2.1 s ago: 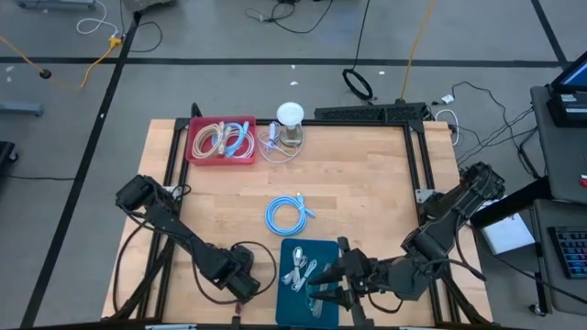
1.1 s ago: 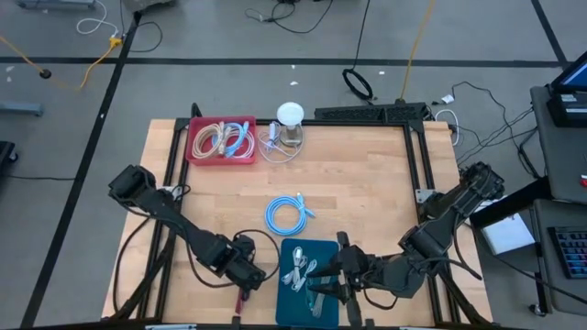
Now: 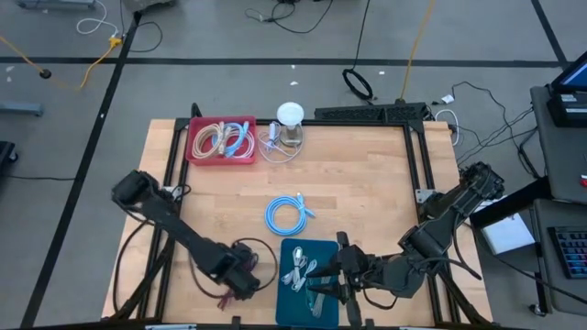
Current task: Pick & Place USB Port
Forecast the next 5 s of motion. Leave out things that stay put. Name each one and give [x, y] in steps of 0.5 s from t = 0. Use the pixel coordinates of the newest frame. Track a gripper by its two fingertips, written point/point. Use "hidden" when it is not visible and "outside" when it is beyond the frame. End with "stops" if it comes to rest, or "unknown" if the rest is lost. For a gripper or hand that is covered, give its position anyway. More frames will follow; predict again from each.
red bundled cable: [238, 282] [249, 247] [265, 258] [278, 251] [287, 250] [292, 253] [291, 248] [297, 215] [322, 261] [325, 277] [323, 281]
robot's left gripper: [235, 279]/[236, 279] [252, 242]/[252, 242] [268, 252]/[268, 253] [284, 241]/[284, 241] [288, 241]/[288, 242] [297, 246]/[297, 246] [273, 299]/[271, 303] [237, 327]/outside [228, 322]/[227, 328] stops
robot's right gripper: [306, 287]/[306, 276] [289, 264]/[290, 256] [292, 238]/[287, 233] [289, 242]/[284, 234] [289, 241]/[285, 234] [288, 239]/[286, 235] [287, 238]/[287, 238] [289, 208]/[289, 207] [316, 261]/[316, 261] [332, 279]/[331, 279] [321, 296]/[320, 295]

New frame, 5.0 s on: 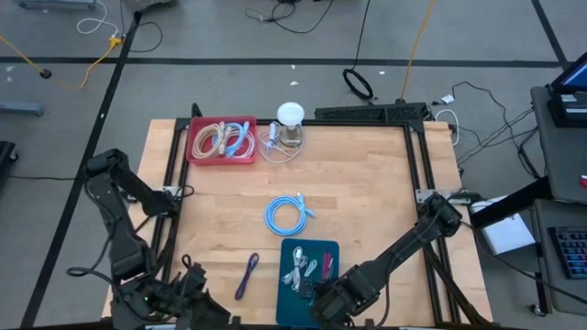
red bundled cable: [323, 281] [323, 289] [315, 296] stops
light blue coiled cable: [287, 214] [287, 214] [287, 214] [287, 214] [287, 214] [287, 214] [288, 214] [278, 190] [232, 138] [228, 131] [234, 140]
robot's left gripper: [230, 319]/[229, 324] [230, 319]/[228, 325] [229, 318]/[228, 324] [259, 267]/[262, 271] [256, 203]/[268, 209] [260, 202]/[274, 209] [263, 204]/[275, 210] [281, 193]/[281, 193] [213, 142]/[213, 142] [208, 131]/[209, 131] [213, 139]/[213, 139]
robot's right gripper: [321, 296]/[320, 295] [322, 299]/[320, 299] [310, 292]/[304, 289] [296, 257]/[297, 246] [354, 233]/[355, 225] [360, 225]/[364, 219] [351, 225]/[353, 219] [346, 223]/[347, 217] [343, 224]/[344, 217] [343, 225]/[344, 219] [347, 234]/[347, 228]

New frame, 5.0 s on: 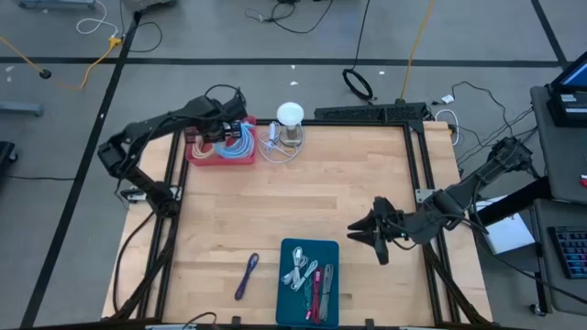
dark purple bundled cable: [247, 276] [247, 276] [247, 276] [247, 276] [247, 276] [247, 276] [247, 275] [247, 275] [271, 273] [291, 276] [296, 289]
robot's left gripper: [213, 139]/[213, 139] [213, 139]/[213, 138] [217, 143]/[222, 143] [210, 139]/[219, 139] [244, 220]/[251, 224] [240, 285]/[248, 289] [243, 278]/[252, 283] [239, 278]/[247, 284] [267, 273]/[268, 273] [288, 284]/[288, 285] [292, 294]/[293, 294]
robot's right gripper: [347, 234]/[347, 228] [348, 237]/[349, 230] [348, 237]/[349, 230] [348, 235]/[348, 228] [344, 227]/[345, 220] [340, 223]/[341, 217] stops

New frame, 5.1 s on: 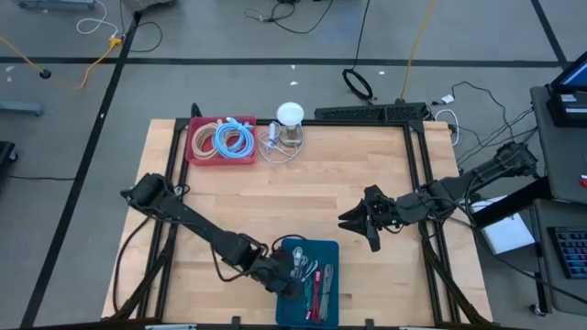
robot's left gripper: [292, 293]/[294, 294] [290, 287]/[296, 291] [285, 179]/[288, 181] [232, 160]/[232, 160] [236, 193]/[236, 193] [236, 191]/[236, 191] [235, 188]/[235, 188] stops
robot's right gripper: [338, 224]/[338, 218] [338, 224]/[338, 218] [336, 220]/[336, 214] [331, 202]/[331, 197] [329, 199]/[329, 199] [340, 191]/[340, 191] [355, 179]/[355, 179] [355, 187]/[355, 187] stops

